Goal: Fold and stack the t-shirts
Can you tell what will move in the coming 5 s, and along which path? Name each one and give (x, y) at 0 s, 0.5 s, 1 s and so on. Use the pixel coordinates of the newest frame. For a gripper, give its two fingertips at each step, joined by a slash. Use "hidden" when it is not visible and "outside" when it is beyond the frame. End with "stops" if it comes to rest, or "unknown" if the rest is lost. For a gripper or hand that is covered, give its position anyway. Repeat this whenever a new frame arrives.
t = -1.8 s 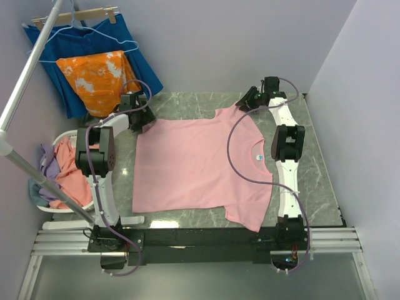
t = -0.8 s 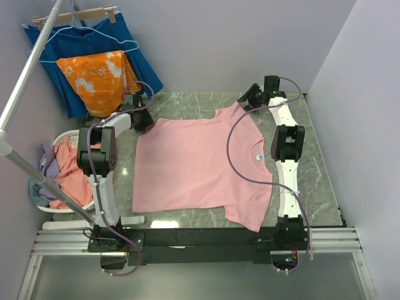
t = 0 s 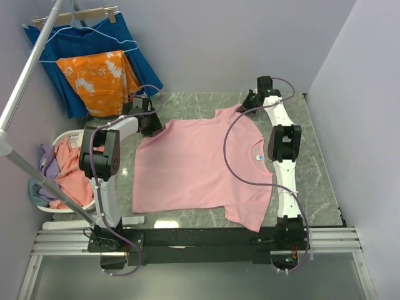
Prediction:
pink t-shirt: (204, 164) (205, 164) (205, 164) (205, 164) (205, 164) (204, 163) (204, 164) (204, 171) (206, 178) stops
robot's left gripper: (152, 133)/(161, 129) (149, 135)/(158, 132) (141, 131)/(153, 126) (155, 132)/(159, 130) (158, 126)/(158, 126) (148, 119)/(148, 119) (137, 119)/(137, 119) (137, 134)/(137, 134) (131, 162)/(131, 162) (129, 168)/(131, 167) (144, 147)/(147, 145)
robot's right gripper: (237, 112)/(237, 113) (240, 114)/(240, 114) (244, 107)/(244, 107) (244, 108)/(244, 108) (245, 110)/(245, 110) (248, 113)/(248, 113) (251, 115)/(251, 115) (250, 133)/(250, 133) (260, 160)/(260, 160) (257, 160)/(269, 164) (242, 143)/(254, 148)

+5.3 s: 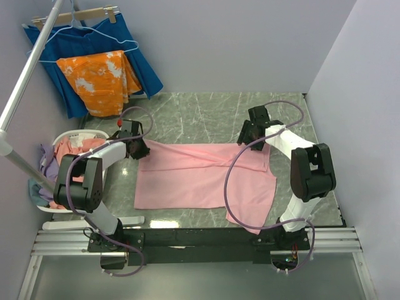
robot's left gripper: (146, 155)/(149, 153) (138, 162)/(144, 159) (139, 163)/(143, 161) (141, 161)/(141, 160) (138, 148)/(138, 148) (133, 162)/(133, 162) (126, 160)/(132, 155) (150, 150)/(156, 146) (149, 144)/(154, 141) (154, 140)/(160, 136) (160, 146)/(166, 143)
robot's right gripper: (239, 144)/(251, 149) (237, 148)/(249, 152) (237, 149)/(248, 153) (237, 150)/(248, 154) (237, 153)/(248, 157) (237, 154)/(249, 157) (243, 148)/(255, 151) (240, 152)/(251, 155) (257, 148)/(268, 153) (240, 136)/(252, 141) (218, 142)/(230, 145)

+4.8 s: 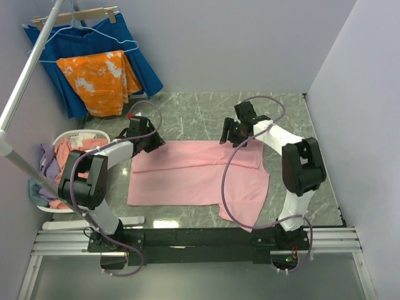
robot's left gripper: (158, 146)/(164, 142) (161, 149)/(166, 146) (160, 151)/(166, 148) (162, 151)/(168, 148) (164, 150)/(169, 147) (164, 150)/(169, 147) (163, 150)/(168, 147) (163, 150)/(168, 147) (163, 150)/(168, 147) (163, 150)/(168, 147) (156, 152)/(162, 150)
robot's right gripper: (221, 143)/(233, 146) (213, 149)/(225, 151) (227, 155)/(227, 155) (227, 167)/(227, 167) (228, 169)/(243, 171) (242, 155)/(255, 158) (246, 154)/(252, 156) (251, 161)/(251, 161) (248, 174)/(248, 174) (246, 183)/(250, 184) (232, 167)/(235, 167)

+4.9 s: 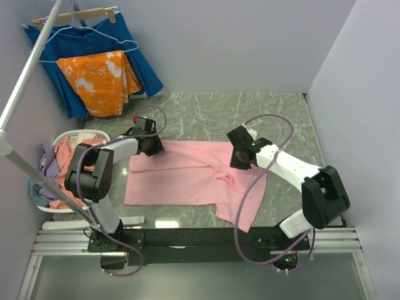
pink t-shirt: (198, 176) (194, 176) (194, 177) (196, 170) (202, 160) (203, 157) (203, 157) (203, 157) (203, 157) (203, 156) (201, 154)
robot's left gripper: (158, 152)/(163, 149) (153, 153)/(158, 150) (152, 154)/(157, 151) (152, 153)/(158, 150) (158, 142)/(164, 139) (145, 137)/(161, 130) (135, 182)/(150, 170) (133, 197)/(146, 183) (137, 192)/(142, 186) (138, 190)/(138, 190) (135, 181)/(135, 180)
robot's right gripper: (234, 166)/(237, 167) (225, 181)/(227, 182) (239, 167)/(244, 168) (237, 149)/(241, 151) (250, 123)/(254, 125) (258, 112)/(271, 119) (255, 174)/(269, 182) (253, 187)/(266, 196) (248, 189)/(257, 196) (256, 188)/(256, 188) (258, 168)/(258, 168)

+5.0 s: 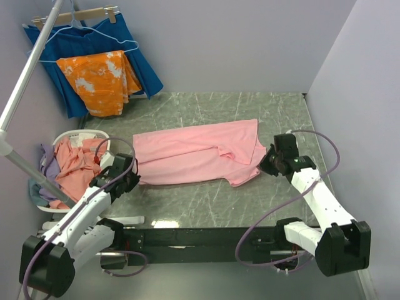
pink t-shirt: (201, 154) (199, 149) (199, 147) (199, 146) (199, 146) (199, 146) (200, 146) (202, 148) (208, 153) (213, 158) (215, 164)
robot's left gripper: (135, 180)/(135, 180) (135, 169)/(135, 169) (135, 163)/(138, 161) (125, 152)/(140, 141) (143, 149)/(157, 139) (150, 155)/(164, 146) (150, 154)/(164, 146) (151, 142)/(166, 134) (156, 145)/(170, 138) (178, 168)/(192, 163) (191, 187)/(209, 184)
robot's right gripper: (258, 166)/(258, 166) (258, 149)/(258, 149) (250, 134)/(250, 134) (249, 114)/(261, 121) (225, 140)/(235, 144) (220, 147)/(230, 150) (212, 117)/(224, 120) (227, 138)/(240, 141) (232, 140)/(244, 144) (224, 121)/(236, 126) (219, 110)/(229, 116)

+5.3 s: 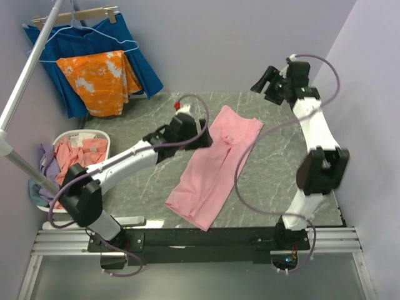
pink t-shirt: (216, 167) (215, 168) (210, 163) (206, 155) (207, 152) (208, 152) (208, 152) (208, 153) (204, 155) stops
robot's left gripper: (194, 144)/(212, 142) (233, 129)/(245, 129) (227, 134)/(238, 133) (207, 117)/(218, 115) (198, 110)/(212, 107) (197, 143)/(212, 142) (200, 188)/(217, 190) (193, 203)/(211, 204) (181, 204)/(200, 204) (165, 201)/(184, 196) (169, 209)/(187, 204)
robot's right gripper: (250, 90)/(263, 98) (241, 151)/(255, 157) (208, 171)/(222, 172) (201, 175)/(216, 176) (210, 162)/(226, 162) (218, 178)/(232, 179) (226, 189)/(235, 189) (227, 198)/(233, 198) (223, 196)/(237, 195) (222, 202)/(235, 203) (217, 207)/(228, 209)

